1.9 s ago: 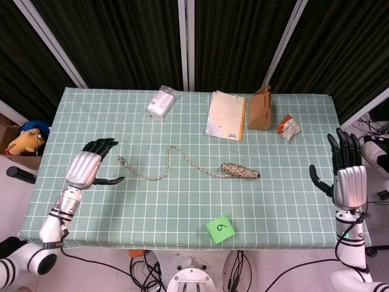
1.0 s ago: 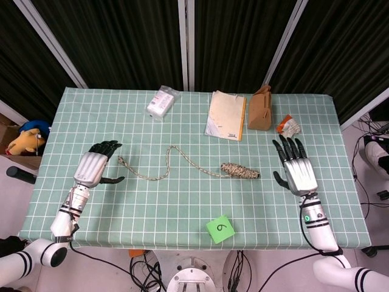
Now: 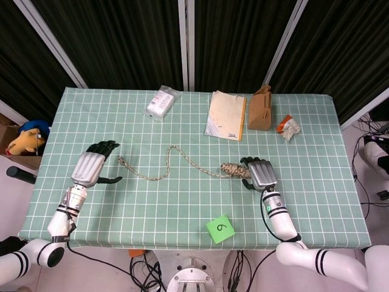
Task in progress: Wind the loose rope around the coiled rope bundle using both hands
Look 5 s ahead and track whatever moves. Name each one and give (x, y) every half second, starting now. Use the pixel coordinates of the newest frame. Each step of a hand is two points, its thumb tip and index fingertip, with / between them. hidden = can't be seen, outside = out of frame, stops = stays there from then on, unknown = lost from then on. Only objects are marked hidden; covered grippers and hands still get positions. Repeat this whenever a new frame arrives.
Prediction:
beige braided rope bundle: (238, 171) (238, 172) (237, 168) (238, 165) (243, 155) (249, 146) (252, 142) (252, 142) (252, 142) (251, 142) (239, 136)
left robot hand: (122, 178)/(119, 145) (121, 178)/(119, 145) (121, 179)/(119, 146) (122, 179)/(119, 147) (123, 179)/(121, 147) (122, 177)/(123, 151) (120, 170)/(125, 153) (120, 166)/(124, 155) (122, 165)/(123, 160) (123, 164)/(124, 160) (126, 159)/(125, 156)
right robot hand: (244, 179)/(241, 161) (244, 178)/(243, 166) (241, 175)/(242, 162) (242, 172)/(243, 159) (247, 163)/(249, 150) (252, 155)/(256, 141) (254, 152)/(259, 138) (255, 152)/(259, 138) (254, 152)/(258, 138) (253, 152)/(257, 138) (242, 146)/(246, 131)

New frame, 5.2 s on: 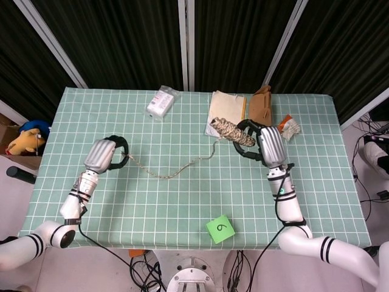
beige braided rope bundle: (231, 131) (208, 114) (201, 112) (195, 126) (188, 140) (180, 144) (172, 151) (163, 162) (163, 162) (177, 155) (193, 138)
left robot hand: (127, 156)/(126, 153) (129, 155)/(129, 151) (125, 142)/(123, 139) (136, 123)/(134, 119) (159, 100)/(156, 96) (193, 68)/(189, 65) (202, 46)/(199, 43) (194, 27)/(191, 24) (154, 36)/(151, 33) (114, 57)/(112, 52) (111, 80)/(109, 77)
right robot hand: (235, 142)/(239, 127) (213, 125)/(216, 109) (205, 122)/(207, 107) (199, 135)/(201, 120) (193, 148)/(194, 134) (185, 153)/(185, 138) (175, 159)/(176, 144) (164, 168)/(165, 153) (169, 169)/(168, 154) (183, 163)/(184, 147) (199, 153)/(200, 131)

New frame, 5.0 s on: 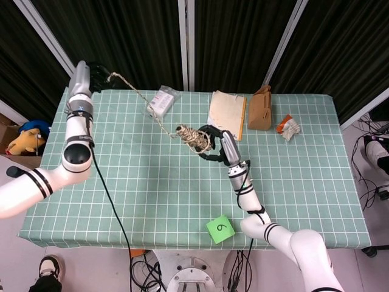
beige braided rope bundle: (193, 138) (204, 126) (215, 116) (213, 115) (199, 125) (182, 139) (171, 149) (168, 152) (183, 141) (204, 123) (216, 116)
left robot hand: (111, 80)/(109, 77) (105, 105)/(103, 102) (100, 122)/(98, 119) (120, 134)/(118, 130) (163, 137)/(161, 131) (201, 116)/(199, 109) (208, 77)/(205, 72) (192, 63)/(189, 59) (159, 66)/(156, 62) (137, 85)/(134, 81) (117, 95)/(115, 92)
right robot hand: (199, 153)/(200, 131) (207, 139)/(210, 120) (218, 129)/(223, 112) (216, 126)/(221, 110) (202, 135)/(205, 119) (188, 149)/(188, 131) (179, 160)/(176, 140) (176, 161)/(175, 142) (189, 153)/(192, 132) (207, 139)/(212, 116) (218, 131)/(222, 110)

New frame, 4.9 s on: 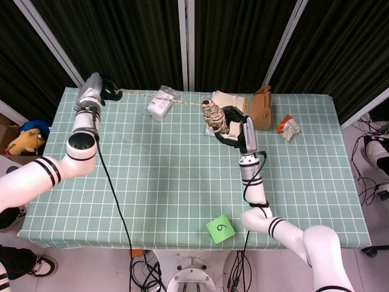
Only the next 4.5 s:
beige braided rope bundle: (215, 116) (220, 112) (224, 106) (218, 103) (199, 113) (183, 128) (173, 139) (176, 142) (190, 131) (196, 123)
left robot hand: (120, 94)/(118, 91) (108, 98)/(106, 95) (106, 108)/(104, 105) (125, 124)/(123, 120) (168, 127)/(166, 122) (202, 111)/(199, 106) (204, 93)/(201, 89) (181, 91)/(178, 87) (158, 100)/(155, 97) (151, 113)/(149, 109)
right robot hand: (217, 133)/(221, 111) (221, 125)/(227, 108) (225, 119)/(232, 103) (220, 115)/(226, 100) (201, 124)/(205, 108) (186, 137)/(187, 121) (177, 146)/(177, 129) (183, 151)/(183, 132) (196, 143)/(198, 124) (200, 136)/(203, 117)

